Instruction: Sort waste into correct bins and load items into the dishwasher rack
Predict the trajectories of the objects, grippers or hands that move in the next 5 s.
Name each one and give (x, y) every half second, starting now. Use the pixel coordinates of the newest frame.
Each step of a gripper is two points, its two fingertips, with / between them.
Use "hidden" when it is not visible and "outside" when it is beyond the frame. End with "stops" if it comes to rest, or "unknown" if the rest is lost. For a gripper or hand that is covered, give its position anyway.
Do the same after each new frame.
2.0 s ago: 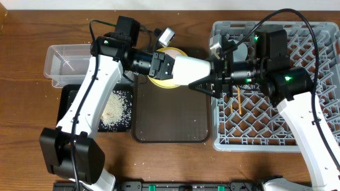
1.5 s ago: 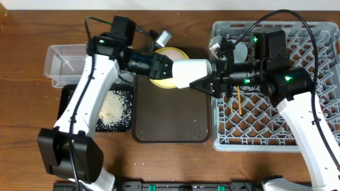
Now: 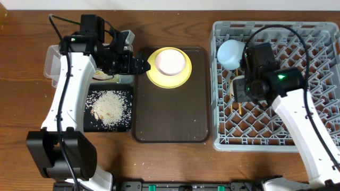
white cup: (239, 87) (234, 93) (232, 95) (232, 95) (232, 88) (250, 79) (239, 75) (236, 78) (231, 82) (228, 87) (227, 90)
robot's right gripper: (237, 92)/(253, 91) (230, 100)/(245, 99) (229, 101)/(245, 100) (229, 101)/(245, 99) (232, 93)/(247, 92) (246, 84)/(262, 86) (236, 81)/(251, 82) (233, 84)/(248, 85) (229, 85)/(246, 86) (228, 86)/(247, 87) (232, 83)/(246, 84)

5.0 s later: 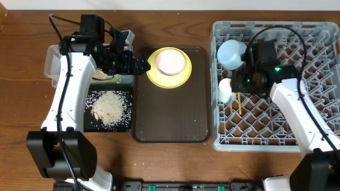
pink bowl: (170, 62) (170, 62) (170, 62) (170, 62) (172, 62) (177, 61) (189, 61) (239, 92) (232, 104) (234, 108) (242, 106)
robot's left gripper: (129, 69)/(149, 67) (129, 69)/(149, 67) (97, 68)/(121, 61) (75, 64)/(98, 54) stops
robot's right gripper: (232, 83)/(246, 84) (202, 79)/(217, 76) (174, 84)/(188, 78) (157, 78)/(168, 68) (163, 77)/(167, 73) (166, 74)/(166, 74) (178, 76)/(178, 76) (230, 96)/(230, 96) (227, 104)/(227, 104) (237, 103)/(237, 103) (251, 103)/(251, 104)

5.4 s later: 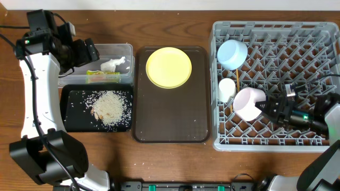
yellow plate: (169, 67) (169, 67) (169, 67) (169, 67) (169, 68) (171, 79) (172, 96) (173, 97) (173, 98) stops
robot's right gripper: (257, 104)/(259, 110) (271, 97)/(277, 107) (261, 74)/(278, 81) (181, 73)/(202, 65) (164, 77)/(181, 69) (158, 106)/(173, 97) (156, 123)/(168, 116) (175, 81)/(191, 69) (190, 86)/(198, 80) (190, 88)/(194, 86) (187, 91)/(192, 89)

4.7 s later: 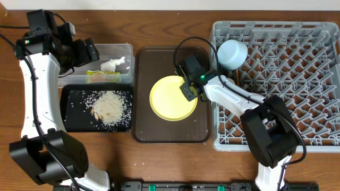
yellow plate: (173, 98) (171, 100) (183, 95) (222, 75) (261, 56) (276, 47) hidden (258, 54) stops
robot's right gripper: (190, 89)/(194, 87) (188, 91)/(191, 89) (190, 77)/(190, 77) (279, 32)/(279, 32) (307, 38)/(307, 38) (286, 44)/(286, 44) (271, 44)/(285, 41) (239, 35)/(254, 32) (214, 61)/(222, 61) (214, 71)/(218, 71) (215, 74)/(215, 74)

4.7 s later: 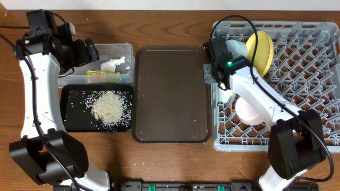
robot's right gripper: (216, 73)/(216, 73) (214, 74)/(216, 74) (199, 58)/(227, 53) (201, 51)/(231, 46) (203, 56)/(232, 51) (252, 47)/(291, 48) (268, 89)/(300, 95) (264, 100)/(289, 104) (255, 106)/(281, 110) (249, 108)/(279, 108) (248, 109)/(277, 108)

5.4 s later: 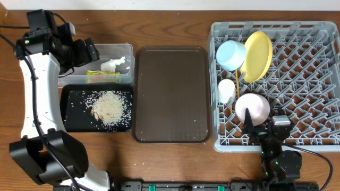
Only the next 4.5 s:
robot's left gripper: (75, 64)/(98, 54) (75, 64)/(98, 54) (74, 64)/(98, 54) (60, 64)/(87, 53) (82, 98)/(114, 95) (96, 100)/(124, 103) (104, 103)/(129, 106) (100, 110)/(125, 108) stops

